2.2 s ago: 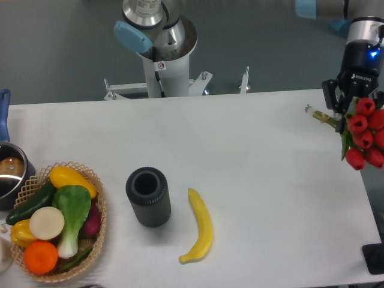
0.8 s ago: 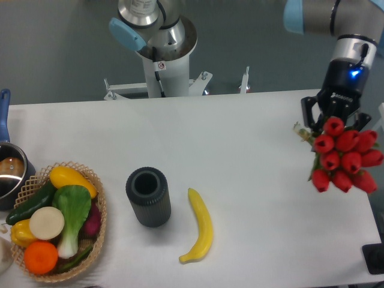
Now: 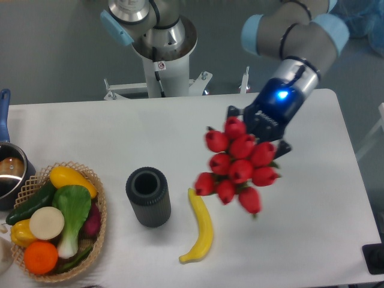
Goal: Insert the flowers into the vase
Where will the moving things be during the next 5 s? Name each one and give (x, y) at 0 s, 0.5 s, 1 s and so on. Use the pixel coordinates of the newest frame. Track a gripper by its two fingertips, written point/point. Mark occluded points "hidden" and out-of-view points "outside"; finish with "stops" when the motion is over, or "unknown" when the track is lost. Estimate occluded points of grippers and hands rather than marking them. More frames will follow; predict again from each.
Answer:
red tulip bouquet: (238, 163) (179, 149) (159, 114) (143, 110) (145, 114) (146, 127) (144, 142) (144, 156) (150, 164) (151, 167) (152, 168)
gripper: (238, 176)/(224, 166) (185, 168)/(172, 155) (165, 149)/(154, 136) (145, 147)/(135, 135) (145, 150)/(136, 137) (147, 162)/(138, 148) (143, 168)/(134, 155) (140, 179)/(132, 166) (150, 186)/(142, 174) stops

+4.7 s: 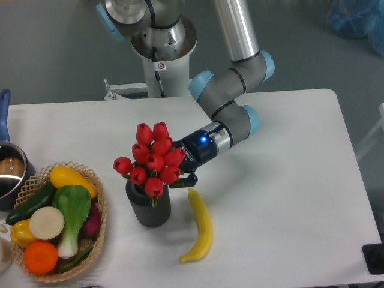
gripper: (150, 186)/(141, 175) (150, 186)/(141, 175) (153, 189)/(142, 175) (155, 191)/(141, 173) (159, 193)/(140, 169) (162, 193)/(139, 163) (163, 195)/(140, 165) (171, 192)/(147, 163) (177, 184)/(152, 157) (181, 180)/(157, 155) (230, 173)/(201, 152)

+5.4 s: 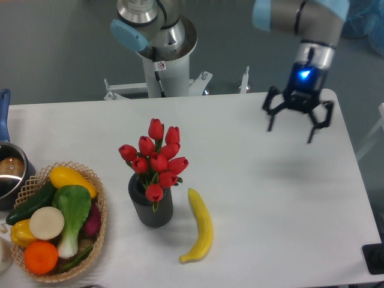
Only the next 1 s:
gripper: (303, 144)/(267, 133) (357, 95)/(317, 94) (371, 60)/(331, 62)

